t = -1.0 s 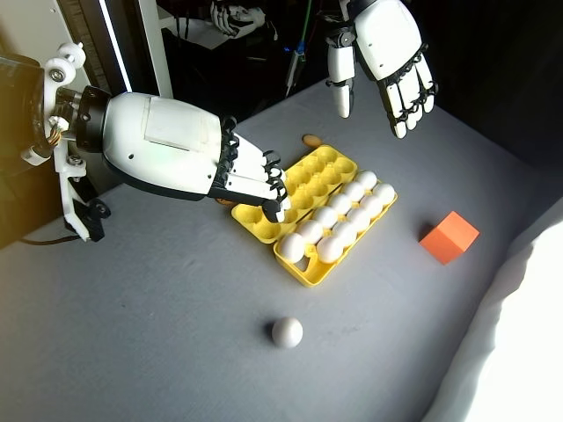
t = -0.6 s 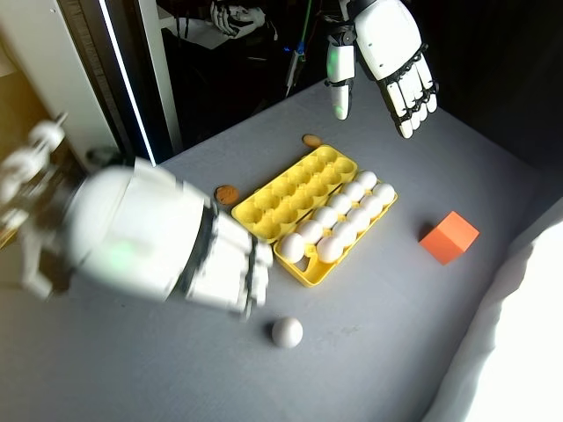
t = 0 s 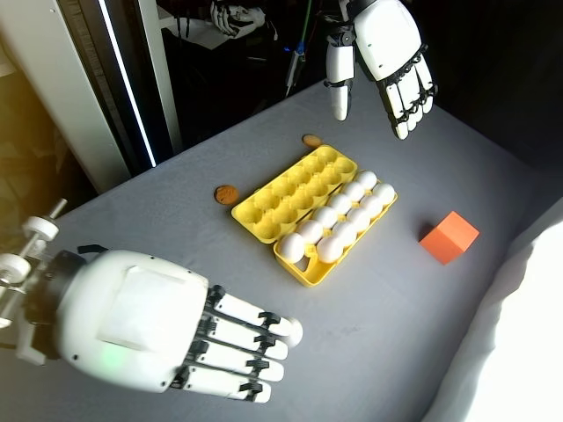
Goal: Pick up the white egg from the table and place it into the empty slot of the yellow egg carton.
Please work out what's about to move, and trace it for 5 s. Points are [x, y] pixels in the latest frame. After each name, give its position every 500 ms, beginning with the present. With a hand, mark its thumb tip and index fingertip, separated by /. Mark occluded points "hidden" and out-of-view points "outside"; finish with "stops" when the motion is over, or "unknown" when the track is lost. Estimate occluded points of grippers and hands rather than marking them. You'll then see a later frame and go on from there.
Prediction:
left robot hand: [201, 309]/[291, 329] [259, 315]/[326, 335] [278, 322]/[335, 343] [275, 321]/[329, 343] [273, 320]/[322, 343] [272, 321]/[318, 342] [275, 322]/[318, 341] [278, 324]/[317, 340] [283, 314]/[320, 326] [292, 285]/[328, 294] [301, 257]/[337, 261]

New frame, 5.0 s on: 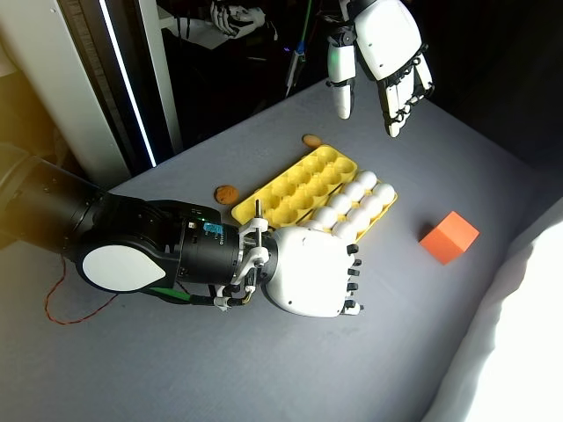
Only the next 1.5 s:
left robot hand: [301, 257]/[337, 261] [296, 258]/[333, 263] [295, 255]/[343, 266] [281, 242]/[340, 251]

